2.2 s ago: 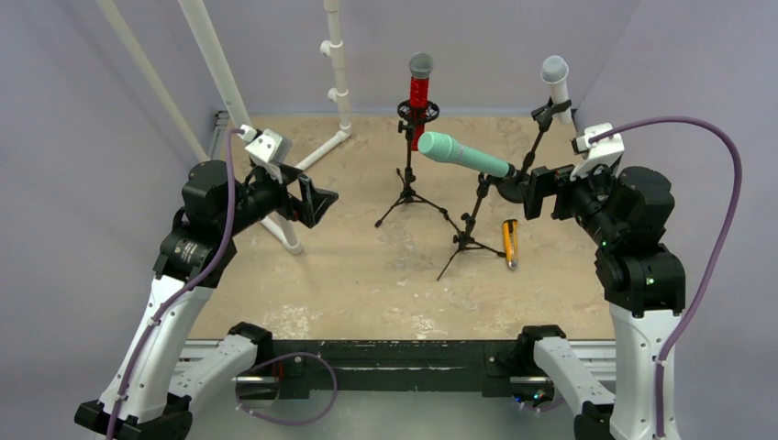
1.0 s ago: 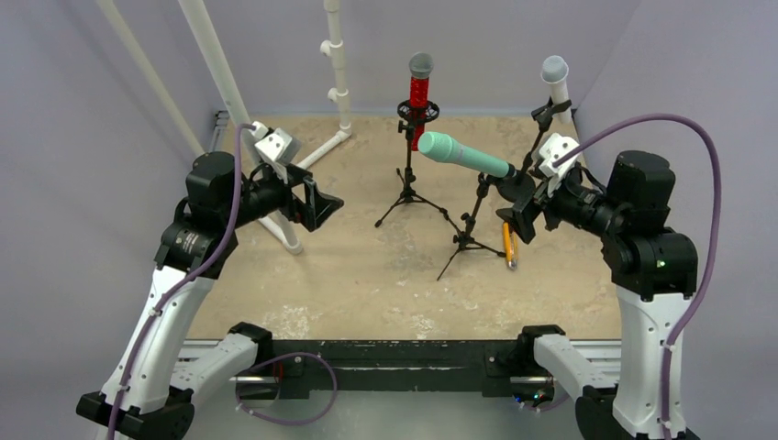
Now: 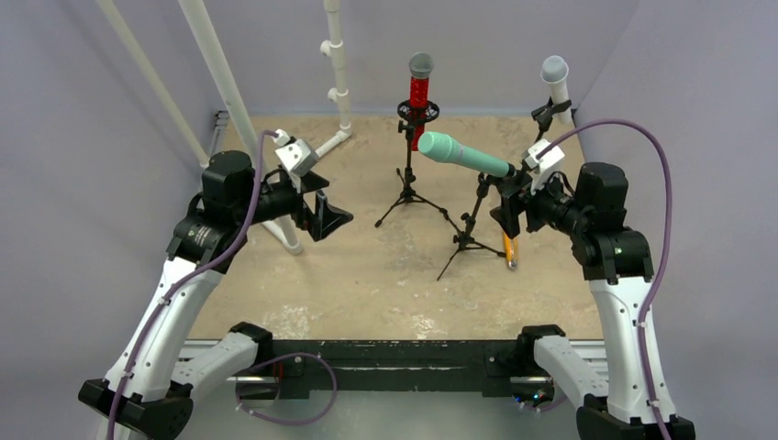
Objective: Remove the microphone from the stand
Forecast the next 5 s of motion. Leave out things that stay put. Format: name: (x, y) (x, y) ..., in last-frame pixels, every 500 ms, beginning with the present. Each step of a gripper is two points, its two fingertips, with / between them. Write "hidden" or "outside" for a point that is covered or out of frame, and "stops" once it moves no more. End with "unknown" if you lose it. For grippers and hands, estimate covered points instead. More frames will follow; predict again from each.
mint green microphone: (466, 156) (466, 156) (466, 156) (466, 156) (464, 154) (459, 150) (454, 146) (453, 142) (453, 141) (451, 139) (440, 142)
robot's left gripper: (330, 183)/(353, 214) (347, 179)/(366, 210) (354, 179)/(372, 208) (363, 181)/(379, 207) (381, 180)/(393, 206) (429, 195)/(434, 222) (457, 194)/(458, 223) (472, 198)/(472, 221) (482, 212)/(481, 215) (480, 215)/(480, 217) (475, 216)/(475, 218)
robot's right gripper: (493, 210)/(520, 190) (500, 189)/(531, 163) (484, 178)/(505, 141) (469, 184)/(481, 148) (462, 171)/(467, 152) (459, 168)/(464, 152) (455, 167)/(461, 151) (455, 164)/(462, 150) (456, 163)/(463, 149) (453, 163)/(461, 149) (440, 166)/(446, 152)

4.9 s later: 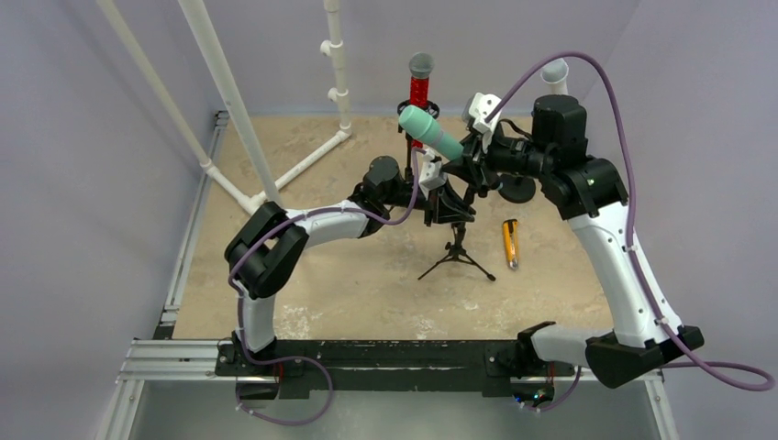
mint green microphone: (441, 141) (429, 148) (436, 134) (505, 148) (528, 210) (537, 230) (538, 245) (539, 258) stops
black tripod microphone stand: (461, 226) (461, 231) (461, 232) (456, 235) (453, 236) stops
robot's left gripper: (476, 216)/(476, 218) (476, 220)/(476, 222) (477, 221)/(477, 223) (470, 223)/(470, 225) (466, 224)/(466, 226) stops
robot's right gripper: (441, 167)/(447, 152) (429, 173)/(433, 158) (433, 158)/(439, 144) (493, 161)/(506, 153) (517, 219)/(530, 216) (535, 256)/(548, 254) (533, 268)/(544, 266) (532, 270)/(544, 268) (530, 271)/(545, 268) (526, 272)/(547, 268) (523, 276)/(542, 273)

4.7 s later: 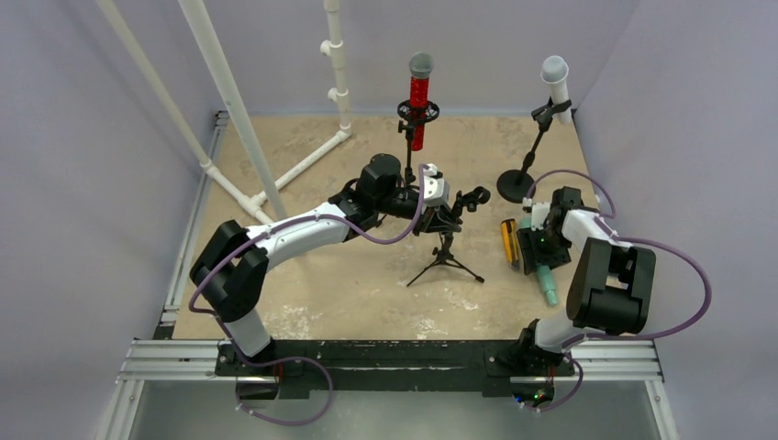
black tripod microphone stand: (449, 237) (448, 237) (447, 237) (444, 235) (439, 225) (439, 204) (436, 198) stops
robot's left gripper: (461, 225)/(461, 228) (461, 225)/(461, 228) (460, 225)/(460, 228) (458, 225)/(457, 227) (452, 215)/(453, 217) (450, 169)/(452, 171) (442, 165)/(444, 166) (440, 165)/(442, 165) (423, 159)/(443, 177) (418, 177)/(421, 211) (432, 197)/(432, 208)
robot's right gripper: (526, 272)/(546, 269) (522, 277)/(541, 274) (520, 273)/(545, 268) (523, 253)/(551, 247) (483, 229)/(501, 210) (446, 223)/(456, 202) (430, 222)/(435, 207) (424, 225)/(425, 221) (427, 219)/(428, 215) (428, 224)/(429, 219) (429, 226)/(429, 221)

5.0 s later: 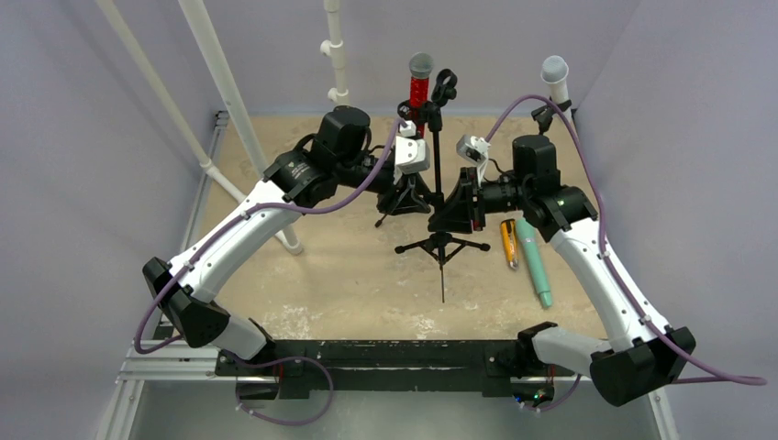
black tripod microphone stand: (439, 193) (443, 197) (445, 200) (443, 201) (444, 200) (449, 202) stops
robot's left gripper: (431, 195)/(431, 208) (438, 206)/(437, 211) (432, 190)/(431, 206) (427, 187)/(429, 213) (433, 203)/(433, 212) (434, 212)/(433, 218) (436, 196)/(435, 222) (438, 210)/(437, 215) (441, 215)/(439, 228) (422, 200)/(424, 234) (434, 185)/(436, 214)
robot's right gripper: (428, 225)/(429, 221) (434, 228)/(434, 223) (436, 231)/(436, 226) (431, 233)/(431, 229) (431, 231)/(431, 227) (436, 235)/(437, 230) (435, 237)/(436, 233) (437, 238)/(437, 234) (445, 239)/(445, 233) (439, 238)/(440, 233) (436, 234)/(437, 230)

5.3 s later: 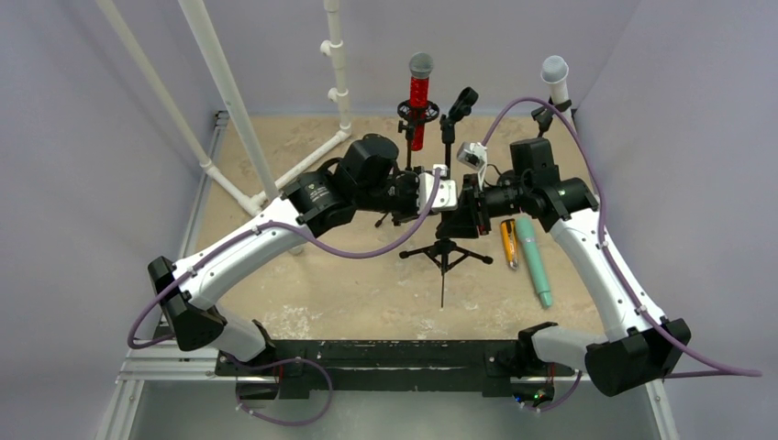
black tripod microphone stand: (446, 204) (447, 209) (447, 210) (444, 209) (443, 208) (445, 210) (446, 211) (447, 212) (447, 215) (449, 220) (453, 229)
robot's left gripper: (438, 201)/(438, 210) (438, 211)/(438, 218) (430, 213)/(427, 244) (434, 193)/(437, 226) (437, 207)/(437, 211) (437, 214)/(436, 221) (438, 219)/(432, 241) (408, 185)/(414, 215) (414, 132)/(427, 149) (439, 138)/(442, 141) (445, 168)/(449, 172)
robot's right gripper: (436, 233)/(436, 229) (439, 235)/(439, 231) (443, 237)/(444, 232) (438, 237)/(438, 233) (437, 236)/(437, 232) (439, 237)/(439, 232) (443, 242)/(444, 237) (443, 240)/(443, 235) (443, 245)/(444, 240) (447, 248)/(447, 244) (444, 242)/(445, 238)

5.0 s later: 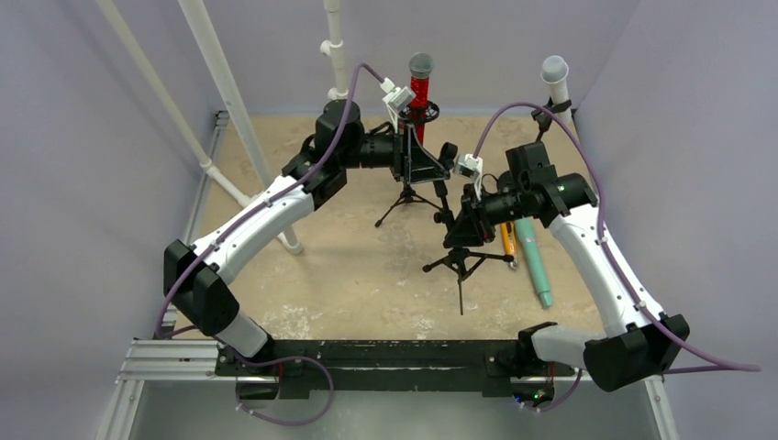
black tripod microphone stand: (453, 230) (453, 227) (451, 219) (451, 220) (450, 223) (436, 218) (405, 201) (373, 185) (350, 168) (347, 158) (349, 159)
robot's left gripper: (446, 169)/(450, 173) (443, 179)/(449, 186) (439, 182)/(451, 198) (448, 193)/(454, 203) (452, 201)/(453, 204) (443, 200)/(445, 203) (393, 190)/(397, 194) (354, 168)/(360, 170) (348, 147)/(354, 149) (341, 140)/(347, 141) (344, 144)/(357, 147)
robot's right gripper: (444, 242)/(445, 238) (442, 233)/(443, 228) (441, 225)/(442, 220) (440, 225)/(440, 220) (441, 227)/(442, 223) (443, 233)/(448, 218) (446, 236)/(453, 219) (447, 237)/(454, 220) (448, 240)/(455, 223) (446, 240)/(453, 224) (441, 226)/(448, 209)

